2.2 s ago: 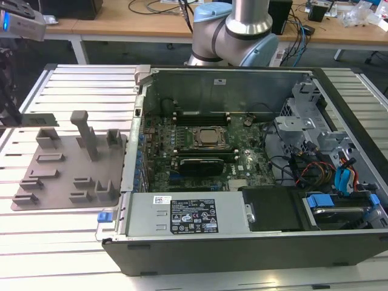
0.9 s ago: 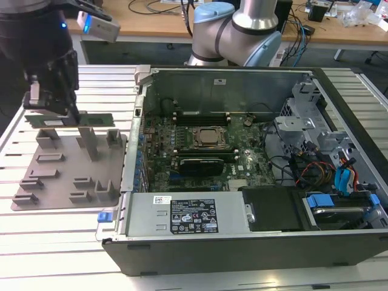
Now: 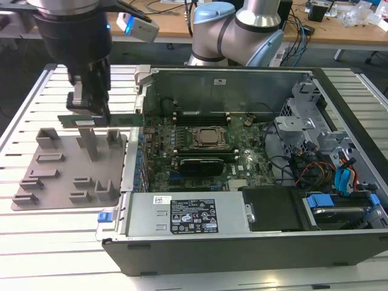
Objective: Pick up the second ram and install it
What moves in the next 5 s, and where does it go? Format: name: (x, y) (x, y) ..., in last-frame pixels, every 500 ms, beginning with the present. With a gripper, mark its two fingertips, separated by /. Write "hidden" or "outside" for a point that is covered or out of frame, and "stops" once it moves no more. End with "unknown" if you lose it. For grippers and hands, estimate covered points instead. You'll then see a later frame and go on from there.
green RAM stick: (101, 121) (126, 121) (149, 121) (168, 120) (186, 120) (205, 120) (220, 121) (220, 123) (220, 125) (220, 128) (220, 130)
robot gripper: (99, 121)/(101, 118) (124, 121)/(126, 118) (149, 121)/(150, 118) (169, 121)/(170, 117) (189, 121)/(189, 117) (209, 121)/(209, 117) (226, 121)/(225, 117) (225, 124)/(225, 119) (225, 126)/(225, 122) (225, 128)/(224, 124) (224, 131)/(224, 126)

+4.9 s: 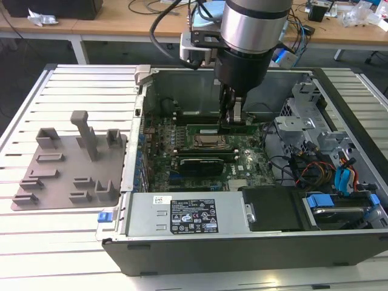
green RAM stick: (221, 130) (219, 131) (217, 133) (215, 134) (213, 136) (212, 138) (211, 142) (209, 145) (208, 148) stops
robot gripper: (225, 130)/(224, 126) (222, 132)/(222, 128) (220, 133)/(220, 129) (217, 135)/(217, 131) (215, 136)/(215, 133) (213, 139)/(213, 135) (212, 142)/(212, 138) (211, 145)/(211, 141) (210, 149)/(210, 144) stops

